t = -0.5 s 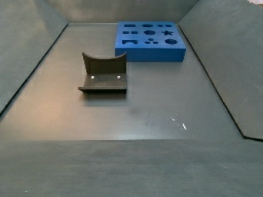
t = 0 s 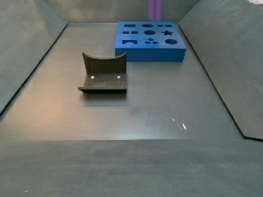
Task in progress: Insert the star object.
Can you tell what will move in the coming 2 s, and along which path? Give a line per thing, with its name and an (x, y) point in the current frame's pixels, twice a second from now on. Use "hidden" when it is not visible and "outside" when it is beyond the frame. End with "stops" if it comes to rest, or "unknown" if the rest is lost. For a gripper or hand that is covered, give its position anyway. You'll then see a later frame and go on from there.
purple star peg: (155, 6) (168, 13) (170, 15) (167, 16) (165, 16)

